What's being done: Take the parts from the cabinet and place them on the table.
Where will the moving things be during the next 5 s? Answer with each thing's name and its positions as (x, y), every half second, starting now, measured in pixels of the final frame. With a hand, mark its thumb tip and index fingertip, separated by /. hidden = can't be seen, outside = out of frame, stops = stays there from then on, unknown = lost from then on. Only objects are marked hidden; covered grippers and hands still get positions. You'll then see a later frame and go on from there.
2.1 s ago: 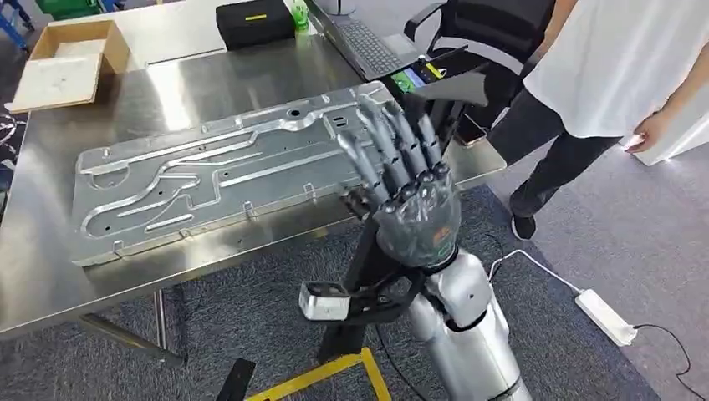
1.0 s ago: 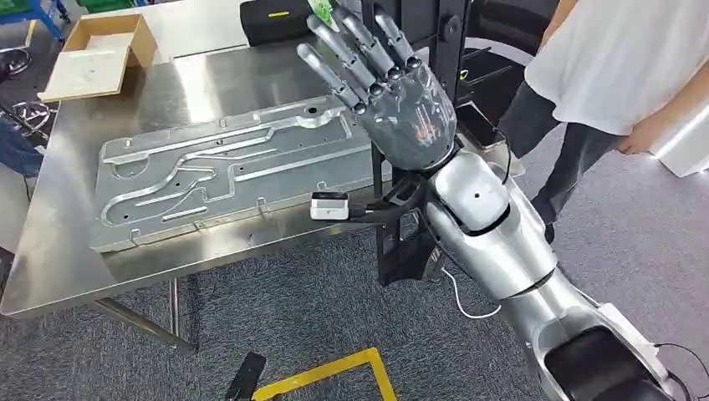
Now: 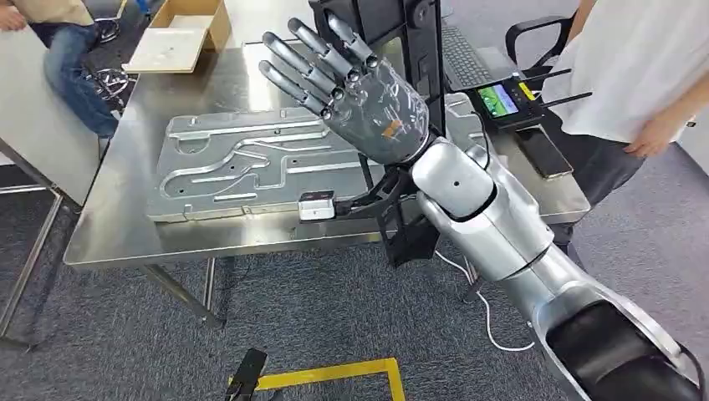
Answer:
black plastic panel: (394, 109) (393, 109) (407, 93) (419, 81) (420, 81) (421, 82) (421, 80) (446, 85) (495, 101) (533, 125) (506, 151)
right robot hand: (350, 104)/(263, 65) (348, 104)/(255, 70) (360, 84)/(264, 38) (369, 69)/(272, 12) (372, 68)/(276, 10) (374, 67)/(280, 8) (375, 63)/(279, 2) (400, 41)/(313, 0) (441, 0)/(371, 0) outside outside
seated person's hand: (25, 19)/(21, 29) outside outside outside outside outside (158, 1)/(152, 6) (154, 2)/(148, 10) stops

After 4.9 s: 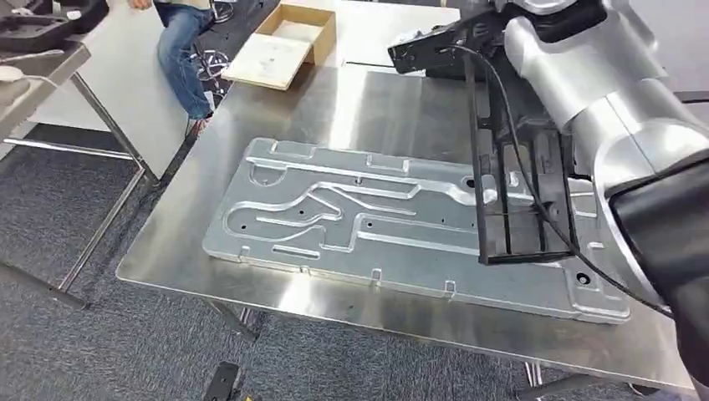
black plastic panel: (521, 150) (448, 156) (376, 163) (367, 160) (367, 158) (362, 162) (412, 168) (455, 177) (502, 196) (561, 227) (623, 273)
right robot hand: outside outside outside outside outside (412, 64)/(413, 0) (397, 113)/(384, 22) (393, 102)/(381, 6) (393, 82)/(381, 0) (383, 61)/(368, 0) (374, 74)/(360, 0)
standing person's hand: outside outside outside outside outside (654, 107)/(640, 96) (705, 147)/(697, 141) outside outside outside outside
seated person's hand: (153, 1)/(147, 9) (148, 2)/(142, 10) (143, 3)/(137, 11) (143, 3)/(137, 11) (142, 3)/(136, 12) (141, 8)/(134, 17) outside outside outside outside outside

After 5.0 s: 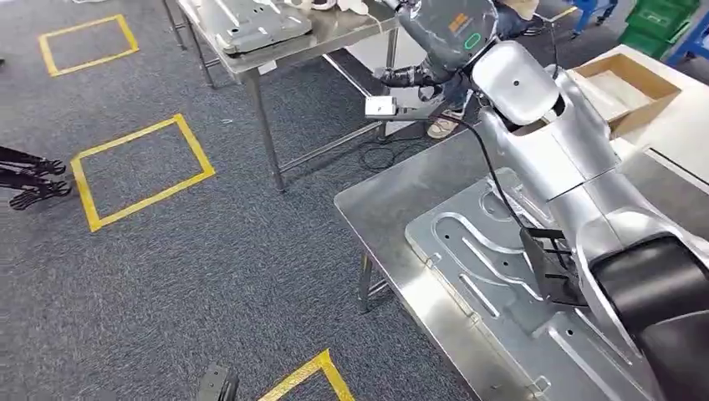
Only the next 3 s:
black plastic panel: (623, 273) (664, 318) hidden hidden hidden hidden hidden
right robot hand: (374, 74)/(360, 0) (370, 71)/(357, 0) (367, 68)/(351, 0) (364, 65)/(346, 0) (363, 70)/(346, 0) (361, 93)/(340, 0) (357, 109)/(337, 17)

